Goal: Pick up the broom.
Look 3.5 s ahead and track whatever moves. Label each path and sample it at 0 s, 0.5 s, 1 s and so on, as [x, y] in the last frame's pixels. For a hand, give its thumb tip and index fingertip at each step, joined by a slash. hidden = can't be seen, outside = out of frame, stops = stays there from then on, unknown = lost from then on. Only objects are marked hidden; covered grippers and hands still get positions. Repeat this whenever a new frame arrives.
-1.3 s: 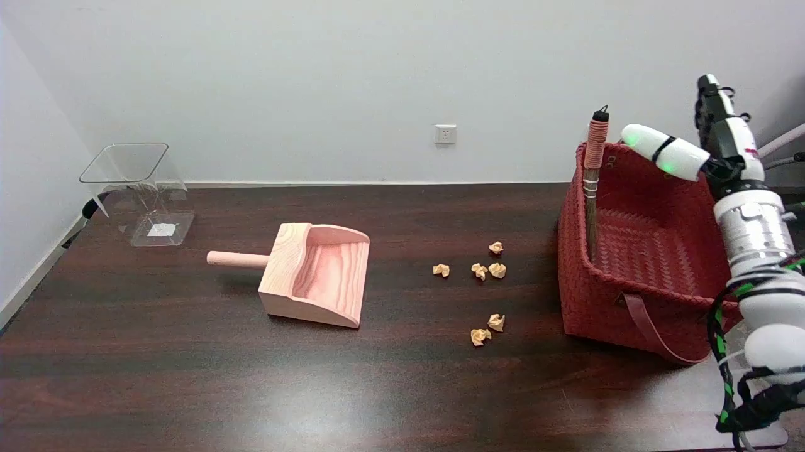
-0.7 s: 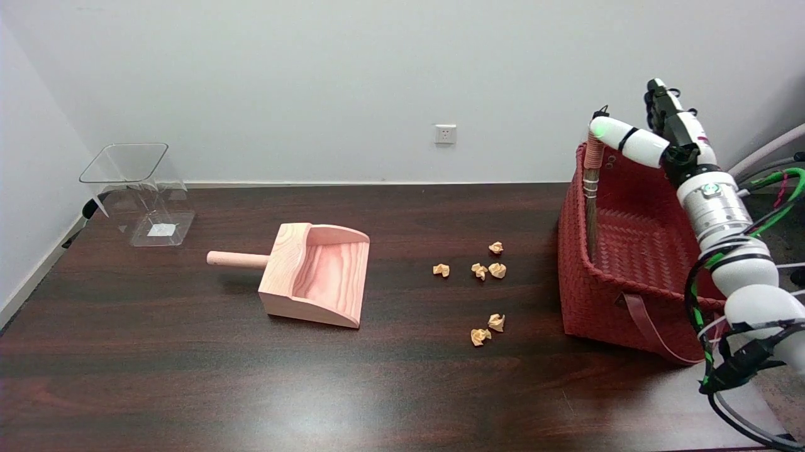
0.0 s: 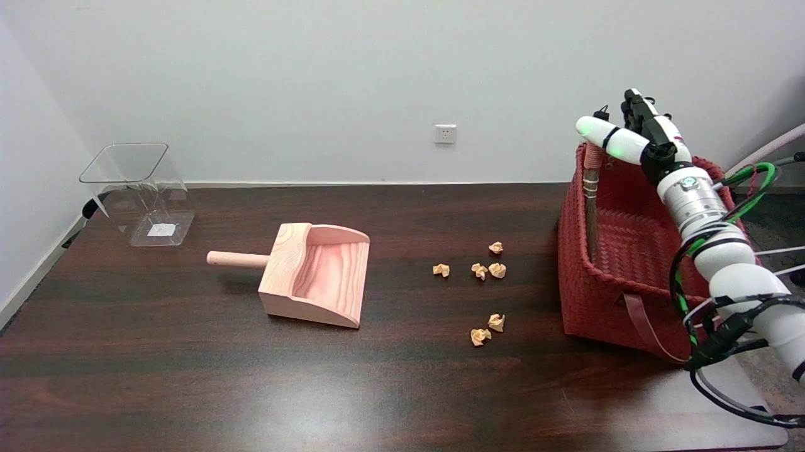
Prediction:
straw broom with pink-wrapped handle: [594, 191] [594, 191] [594, 191] [613, 191] [633, 191] [644, 172] [657, 146] [643, 126]
white robot hand: [580, 124]/[630, 92] [568, 127]/[599, 105] [556, 131]/[567, 119] [574, 121]/[587, 126] [591, 112]/[608, 133] [611, 85]/[621, 111] [631, 46]/[637, 77] [625, 14]/[627, 49]

